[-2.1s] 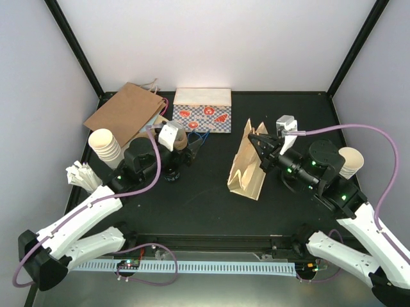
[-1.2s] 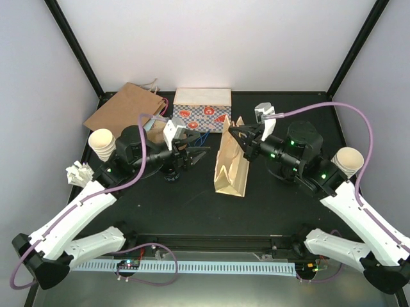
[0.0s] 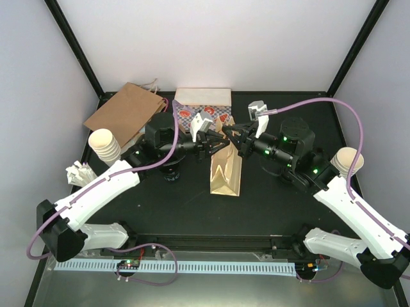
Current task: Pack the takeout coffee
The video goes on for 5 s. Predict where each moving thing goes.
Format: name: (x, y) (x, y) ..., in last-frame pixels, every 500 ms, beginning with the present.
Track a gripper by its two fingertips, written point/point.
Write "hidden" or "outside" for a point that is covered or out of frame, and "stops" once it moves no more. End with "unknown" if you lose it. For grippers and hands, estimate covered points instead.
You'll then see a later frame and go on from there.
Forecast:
tan paper bag with orange handles: (225, 161) (220, 163) (204, 160) (206, 154) (211, 158) (211, 166) (209, 170) stops
black coffee cup with lettering: (170, 169) (170, 169) (166, 167) (156, 168) (148, 178) (145, 185) (145, 190) (146, 194) (147, 199) (148, 203) (150, 207)
robot's left gripper: (227, 139)/(228, 142) (213, 128)/(213, 128) (210, 118)/(210, 118) (216, 120)/(216, 120) (219, 123)/(219, 123) (221, 131)/(221, 131) (221, 132)/(221, 132) (221, 133)/(221, 133) stops
robot's right gripper: (224, 127)/(224, 127) (235, 128)/(239, 126) (251, 138)/(256, 137) (248, 149)/(259, 145) (250, 147)/(263, 140) (250, 140)/(270, 130) (240, 118)/(260, 107) (227, 139)/(240, 131) (228, 157)/(240, 148) (233, 153)/(247, 144) (229, 144)/(241, 135)

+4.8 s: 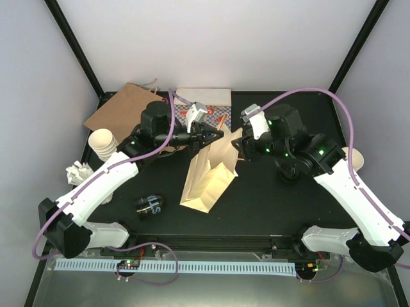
robot's left gripper: (223, 134)/(223, 134) (224, 136)/(224, 136) (224, 141)/(224, 141) (221, 127)/(221, 127) (221, 127)/(221, 127) (224, 128)/(224, 128) (228, 134)/(228, 134) (229, 131)/(229, 131) (226, 121)/(226, 121) (230, 127)/(230, 127) (230, 125)/(230, 125)
robot's right gripper: (233, 143)/(247, 133) (226, 148)/(232, 143) (227, 161)/(227, 161) (235, 174)/(235, 174) (233, 173)/(233, 173) (224, 179)/(224, 179) (214, 174)/(214, 174) (219, 182)/(219, 182) (229, 182)/(229, 182) (214, 177)/(214, 177) (210, 181)/(210, 181)

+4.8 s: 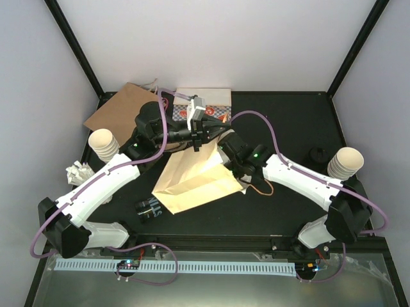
tan paper bag with orange handles: (201, 175) (210, 169) (214, 167) (220, 167) (225, 165) (226, 165) (227, 166) stops
robot's left gripper: (230, 126)/(230, 126) (231, 126)/(231, 126) (238, 130)/(238, 130) (230, 125)/(230, 125) (222, 119)/(222, 119) (220, 123)/(220, 123) (207, 116)/(220, 128) (162, 135)/(185, 140) (152, 166)/(175, 162) (139, 183)/(162, 174) (124, 204)/(143, 187)
robot's right gripper: (211, 181)/(211, 181) (207, 182)/(207, 182) (211, 186)/(211, 186) (230, 184)/(230, 184) (250, 161)/(251, 160) (242, 151)/(244, 150) (235, 135)/(242, 132) (237, 131)/(244, 127) (244, 149)/(253, 142) (241, 179)/(248, 173) (238, 187)/(244, 181)

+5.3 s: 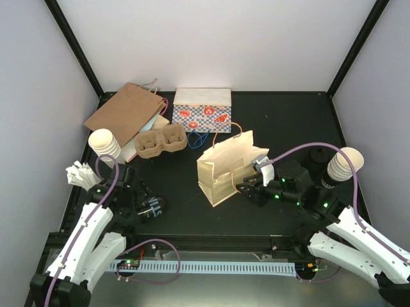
black coffee cup with lettering: (150, 209) (159, 203) (153, 198) (130, 191) (126, 186) (123, 179) (126, 176) stops
robot's left gripper: (133, 208)/(150, 191) (151, 200)/(155, 195) (150, 188)/(150, 187) (130, 182)/(131, 181) (125, 177)/(126, 176) (126, 166)/(127, 165) (124, 169)/(131, 165) (120, 167)/(135, 158) (130, 161)/(147, 151) (149, 143)/(168, 138) (154, 133)/(172, 129)
robot's right gripper: (237, 186)/(243, 180) (235, 186)/(242, 180) (236, 186)/(242, 180) (235, 186)/(242, 180) (235, 187)/(242, 181) (236, 186)/(243, 180) (236, 185)/(243, 179) (236, 185)/(243, 179) (235, 185)/(242, 179) (243, 175)/(251, 169) (249, 176)/(259, 168)

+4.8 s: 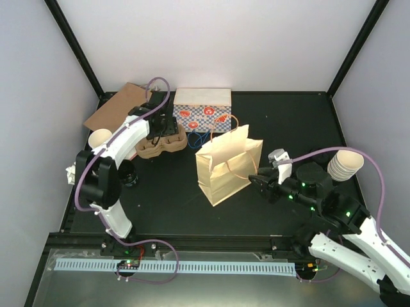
robot's left gripper: (155, 134)/(173, 130) (151, 134)/(169, 130) (156, 138)/(165, 136) (154, 134)/(163, 132) (156, 138)/(168, 136) (170, 135)/(186, 136) (174, 138)/(195, 139) (179, 137)/(195, 140) (177, 135)/(187, 136) (177, 135)/(187, 137) (180, 138)/(186, 139)
robot's right gripper: (249, 177)/(258, 170) (250, 171)/(260, 163) (253, 169)/(263, 161) (252, 169)/(263, 161) (252, 169)/(263, 161) (252, 169)/(262, 162) (254, 171)/(265, 163) stops

